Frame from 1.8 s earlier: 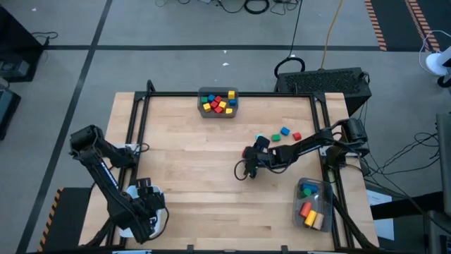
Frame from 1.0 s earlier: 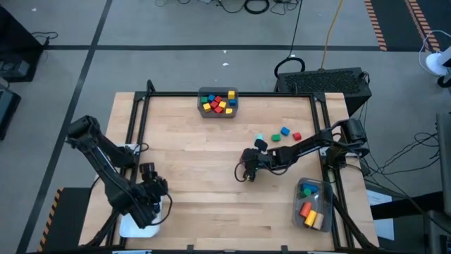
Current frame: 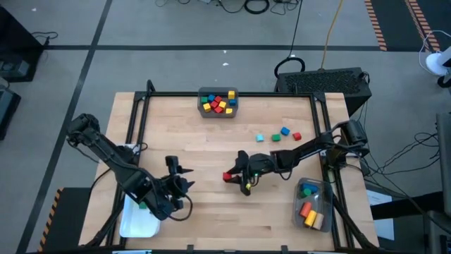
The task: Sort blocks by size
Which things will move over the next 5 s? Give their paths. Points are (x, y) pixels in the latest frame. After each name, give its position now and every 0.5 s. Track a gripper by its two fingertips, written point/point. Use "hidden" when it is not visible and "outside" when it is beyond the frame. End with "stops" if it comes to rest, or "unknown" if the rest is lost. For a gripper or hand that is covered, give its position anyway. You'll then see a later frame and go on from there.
red cube: (227, 176) (225, 183) (225, 188) (225, 189) (225, 190) (221, 190) (205, 190) hidden hidden hidden hidden
robot's left gripper: (193, 171)/(194, 182) (203, 174)/(202, 185) (214, 183)/(210, 193) (228, 187)/(223, 196) (230, 189)/(226, 197) (228, 191)/(226, 195) (201, 187)/(199, 192) (161, 194)/(160, 199) (150, 203)/(150, 209) (145, 204)/(145, 209) (145, 203)/(146, 210)
robot's right gripper: (225, 180)/(226, 175) (224, 187)/(224, 182) (224, 192)/(222, 187) (224, 193)/(223, 189) (224, 193)/(223, 189) (225, 194)/(222, 187) (225, 183)/(225, 175) (229, 168)/(231, 161) (230, 156)/(233, 149) (244, 144)/(249, 138) (259, 139)/(260, 131)

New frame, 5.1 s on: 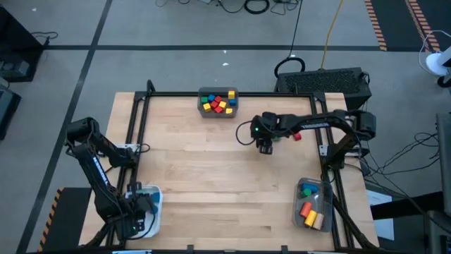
light blue cube: hidden hidden hidden hidden hidden hidden hidden (234, 162) (232, 171) (229, 170) (228, 171)
robot's left gripper: (145, 203)/(145, 211) (141, 207)/(141, 215) (150, 203)/(150, 212) (168, 184)/(169, 193) (177, 162)/(181, 170) (180, 145)/(185, 152) (185, 135)/(190, 141) (206, 150)/(208, 158) (221, 158)/(221, 165) (224, 169)/(222, 176) (225, 169)/(222, 177)
robot's right gripper: (260, 139)/(261, 131) (258, 140)/(259, 132) (260, 142)/(261, 135) (258, 144)/(261, 137) (253, 142)/(259, 135) (252, 139)/(255, 136) (248, 141)/(249, 139) (231, 164)/(231, 162) (231, 173)/(231, 171) (227, 172)/(226, 169) (227, 173)/(226, 171)

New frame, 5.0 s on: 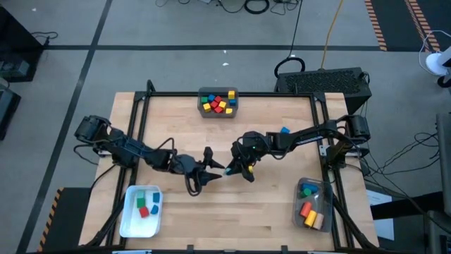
light blue cube: (228, 171) (226, 171) (228, 173) (227, 172) (226, 171) (226, 171) (218, 164) (200, 168) (171, 184) (153, 196) (150, 200)
robot's left gripper: (225, 169)/(222, 177) (227, 168)/(223, 178) (233, 171)/(228, 180) (233, 166)/(229, 176) (233, 166)/(229, 175) (232, 170)/(229, 176) (224, 159)/(223, 166) (206, 163)/(206, 170) (174, 182)/(174, 189) (150, 199)/(150, 206) (150, 198)/(150, 205)
robot's right gripper: (227, 173)/(226, 171) (225, 172)/(225, 170) (227, 173)/(227, 171) (227, 172)/(227, 170) (226, 174)/(225, 171) (226, 174)/(225, 172) (229, 165)/(229, 161) (266, 145)/(268, 139) (277, 141)/(281, 135) (278, 141)/(282, 135) (285, 134)/(290, 128)

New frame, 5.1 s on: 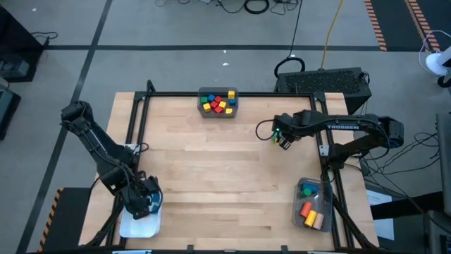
red cube: hidden hidden hidden hidden hidden hidden (267, 153) (258, 164) (248, 175) (242, 180) (240, 181)
robot's left gripper: (150, 198)/(150, 205) (147, 201)/(147, 208) (142, 201)/(144, 212) (140, 205)/(142, 216) (152, 202)/(153, 213) (161, 195)/(161, 206) (181, 175)/(181, 186) (204, 173)/(203, 185) (227, 172)/(226, 183) (235, 174)/(233, 185) (242, 180)/(238, 190)
robot's right gripper: (288, 133)/(293, 128) (296, 138)/(305, 131) (291, 139)/(301, 134) (293, 139)/(299, 136) (292, 140)/(296, 138) (283, 145)/(287, 143) (270, 155)/(272, 152) (255, 167)/(256, 164) (248, 180)/(249, 177) (242, 184)/(242, 180) (240, 185)/(240, 181)

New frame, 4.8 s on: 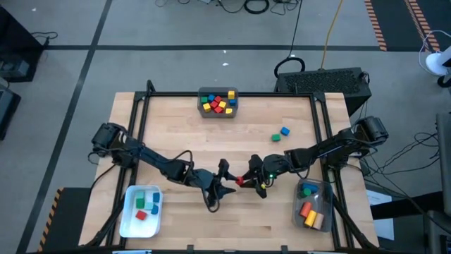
red cube: (240, 181) (240, 181) (238, 181) (237, 180) (225, 182) (194, 188) (163, 197) hidden hidden hidden (154, 202)
robot's left gripper: (240, 181)/(236, 190) (244, 180)/(239, 190) (244, 180)/(240, 187) (243, 180)/(241, 185) (233, 177)/(232, 182) (204, 178)/(204, 183) (161, 194)/(161, 199) (151, 202)/(152, 207) (150, 198)/(151, 203) (153, 196)/(154, 201) (150, 193)/(152, 202)
robot's right gripper: (240, 185)/(240, 180) (240, 185)/(240, 181) (240, 185)/(240, 181) (240, 187)/(240, 182) (242, 188)/(241, 180) (249, 177)/(251, 171) (250, 168)/(252, 162) (251, 168)/(254, 162) (256, 166)/(258, 160) (259, 156)/(262, 150) (262, 154)/(265, 148)

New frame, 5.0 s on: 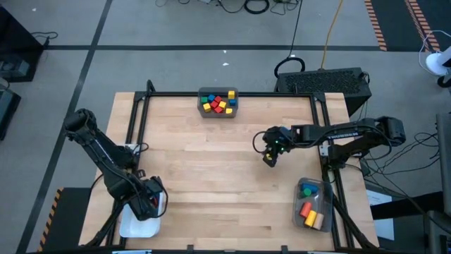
green cube: hidden hidden hidden hidden hidden (252, 163) (244, 173) (242, 174) (242, 174) stops
robot's left gripper: (150, 193)/(152, 202) (153, 189)/(157, 198) (162, 188)/(164, 198) (170, 180)/(173, 189) (194, 174)/(194, 185) (209, 166)/(208, 177) (230, 166)/(229, 176) (242, 168)/(240, 177) (244, 171)/(241, 180) stops
robot's right gripper: (262, 154)/(265, 148) (277, 137)/(283, 132) (274, 143)/(278, 133) (274, 145)/(277, 137) (267, 150)/(268, 146) (251, 167)/(251, 162) (245, 176)/(244, 171) (243, 178)/(242, 173) stops

